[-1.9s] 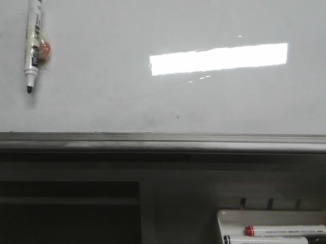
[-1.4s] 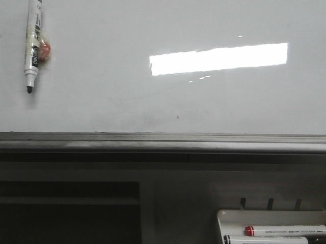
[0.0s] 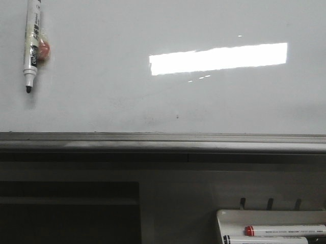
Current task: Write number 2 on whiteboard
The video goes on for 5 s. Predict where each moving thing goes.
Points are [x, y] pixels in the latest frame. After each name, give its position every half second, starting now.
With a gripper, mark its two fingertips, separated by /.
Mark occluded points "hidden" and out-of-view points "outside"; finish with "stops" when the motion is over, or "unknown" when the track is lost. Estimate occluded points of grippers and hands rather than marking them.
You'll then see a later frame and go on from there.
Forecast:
black whiteboard marker with taped red magnet: [33, 40] [33, 40] [33, 40] [38, 40] [45, 40] [55, 35] [70, 40] [77, 46] [77, 46] [83, 40] [97, 27]
left gripper: outside outside outside outside outside [50, 73]/[40, 52] [46, 90]/[32, 61] [47, 100]/[34, 65] [47, 100]/[34, 65] [47, 100]/[34, 65] outside
right gripper: outside outside outside outside outside outside [307, 20]/[303, 0] [248, 24]/[242, 2] [155, 28]/[147, 5] [107, 25]/[98, 6] [122, 15]/[115, 1]

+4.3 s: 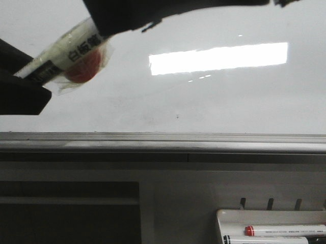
black whiteboard marker with taped red magnet: [77, 46] [91, 32] [103, 24] [111, 26] [119, 27] [124, 23] [127, 13] [130, 2] [125, 1] [134, 25] [147, 66]
right gripper: [101, 29]/[92, 8] [116, 19]/[109, 3] [128, 14]/[121, 0] [135, 16]/[128, 1] [142, 18]/[135, 2] [146, 19]/[139, 3] outside outside outside outside [159, 62]/[156, 48]

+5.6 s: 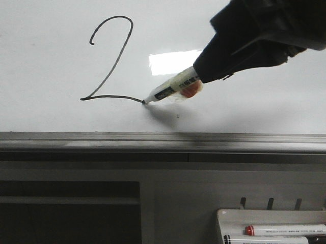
black whiteboard marker with taped red magnet: [183, 80] [149, 73] [115, 67] [102, 61] [65, 33] [29, 5] [21, 35] [23, 50] [28, 55] stops
left gripper: outside outside [100, 114]/[87, 52] [97, 101]/[84, 67] [70, 70]/[52, 46] [43, 40]/[20, 25] [35, 62]/[19, 18] [37, 76]/[26, 31] [48, 74]/[31, 30] [39, 33]/[16, 6] outside
right gripper: [201, 77]/[197, 64] [172, 66]/[162, 49] [143, 54]/[128, 35] [139, 54]/[122, 33] outside outside outside outside outside outside outside

